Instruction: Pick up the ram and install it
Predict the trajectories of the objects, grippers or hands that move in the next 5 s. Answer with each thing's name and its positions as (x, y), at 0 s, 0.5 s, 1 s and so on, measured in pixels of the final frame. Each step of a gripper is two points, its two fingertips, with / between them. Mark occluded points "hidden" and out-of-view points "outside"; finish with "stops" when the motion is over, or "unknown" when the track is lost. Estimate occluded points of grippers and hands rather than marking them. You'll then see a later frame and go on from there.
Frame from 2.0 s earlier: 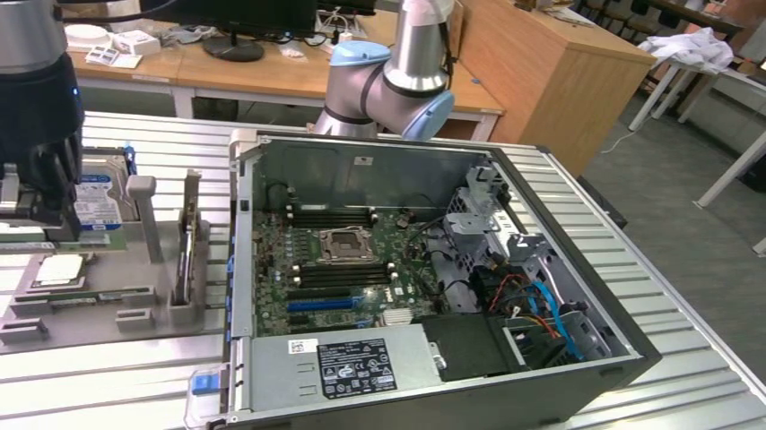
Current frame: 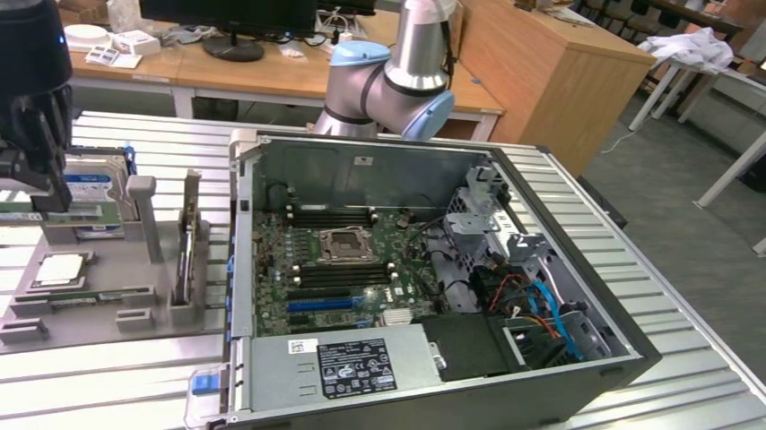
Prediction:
green RAM stick: (26, 214) (24, 208) (21, 202) (18, 196) (15, 192) (13, 188) (12, 184) (12, 184) (12, 184) (15, 184) (24, 184)
gripper: (56, 205)/(56, 206) (54, 198)/(53, 200) (52, 193)/(51, 194) (50, 188)/(49, 189) (48, 184)/(48, 185) (47, 179)/(46, 180) (45, 176)/(45, 177) (45, 175)/(44, 177) (45, 175)/(44, 177) (47, 175)/(47, 177) (57, 176)/(56, 177)

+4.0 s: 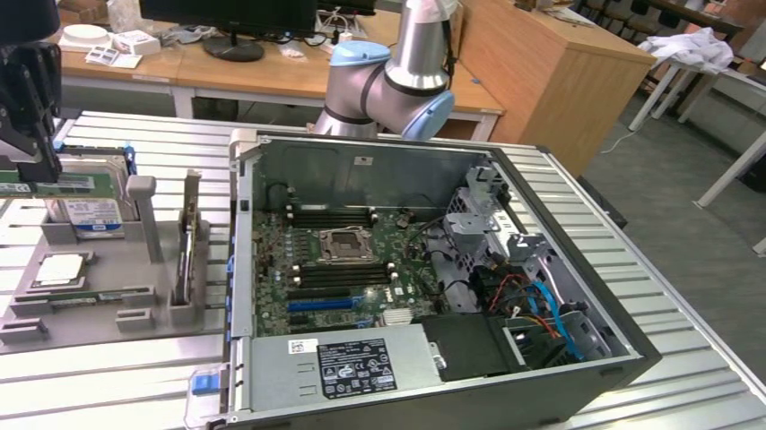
green RAM stick: (12, 184) (15, 184) (24, 184) (36, 184) (54, 185) (71, 185) (84, 186) (98, 186) (113, 186) (128, 187) (146, 188)
gripper: (45, 175)/(44, 177) (47, 175)/(47, 177) (57, 176)/(56, 177) (71, 176)/(70, 177) (86, 177)/(85, 178) (100, 177)/(99, 178) (114, 178)/(114, 179) (128, 178)/(128, 179) (143, 179)/(142, 180) (156, 179)/(156, 180) (172, 180)/(171, 181)

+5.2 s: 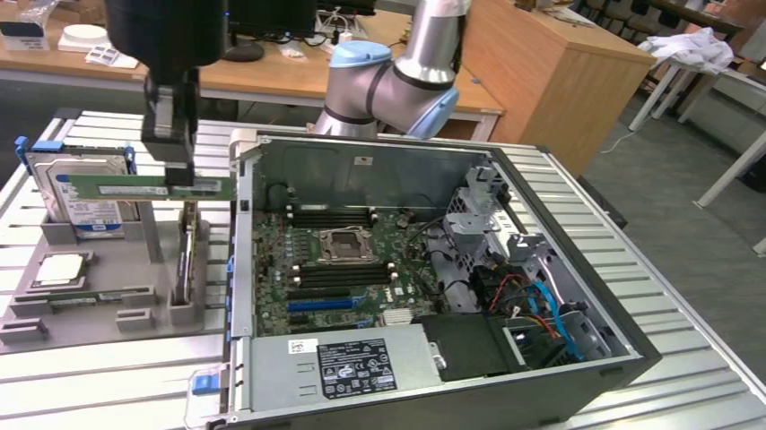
green RAM stick: (153, 188) (166, 188) (182, 188) (200, 189) (219, 189) (237, 190) (255, 190) (270, 190) (285, 191) (299, 191) (313, 191)
gripper: (178, 180)/(178, 181) (192, 180)/(192, 181) (208, 181)/(208, 182) (225, 181)/(225, 182) (244, 182)/(243, 183) (262, 182)/(262, 184) (278, 183)/(278, 184) (293, 183)/(293, 185) (307, 184)/(307, 185) (322, 185)/(322, 186) (335, 185)/(335, 186)

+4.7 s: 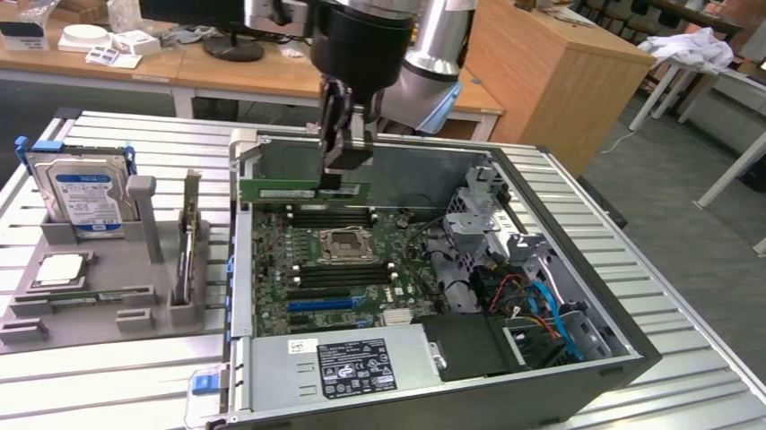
green RAM stick: (305, 191) (319, 192) (332, 192) (344, 192) (353, 192) (361, 193) (368, 193) (370, 193) (369, 191) (368, 185) (366, 179)
gripper: (327, 185)/(327, 186) (340, 185)/(340, 186) (352, 186)/(352, 187) (363, 186)/(363, 187) (373, 187)/(373, 188) (382, 187)/(382, 188) (391, 187)/(391, 188) (391, 187)/(392, 188) (390, 185)/(391, 186) (388, 179)/(388, 181) (386, 175)/(386, 176)

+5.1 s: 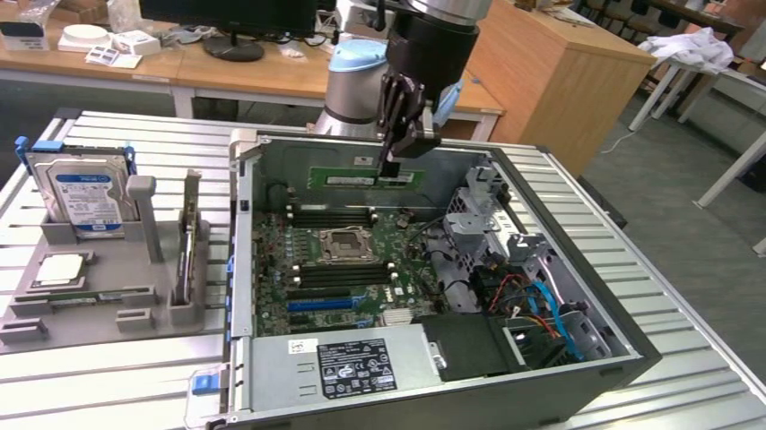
green RAM stick: (365, 178) (364, 173) (362, 170) (362, 169) (360, 172) (359, 176) (358, 181) (358, 185) (357, 190) (356, 194) (356, 198)
gripper: (385, 173)/(386, 174) (383, 168)/(383, 169) (381, 164)/(381, 165) (381, 162)/(381, 163) (380, 164)/(380, 165) (378, 170)/(379, 171) (377, 175)/(377, 176) (376, 179)/(376, 180) (375, 184)/(375, 185) (374, 188)/(374, 189) (372, 192)/(373, 193)

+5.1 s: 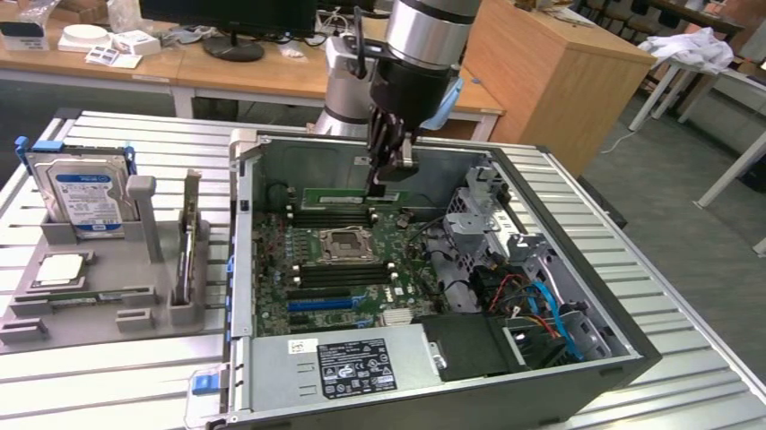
green RAM stick: (356, 198) (354, 202) (356, 205) (357, 207) (357, 208) (357, 212) (357, 213) (357, 214) (356, 215) (355, 218) (354, 223)
gripper: (372, 193)/(372, 194) (371, 197)/(372, 198) (371, 202)/(372, 203) (374, 202)/(374, 203) (374, 203)/(374, 204) (373, 206)/(373, 207) (373, 208)/(373, 209) (372, 208)/(373, 209) (373, 208)/(373, 209) (371, 212)/(372, 213) (370, 217)/(370, 218)

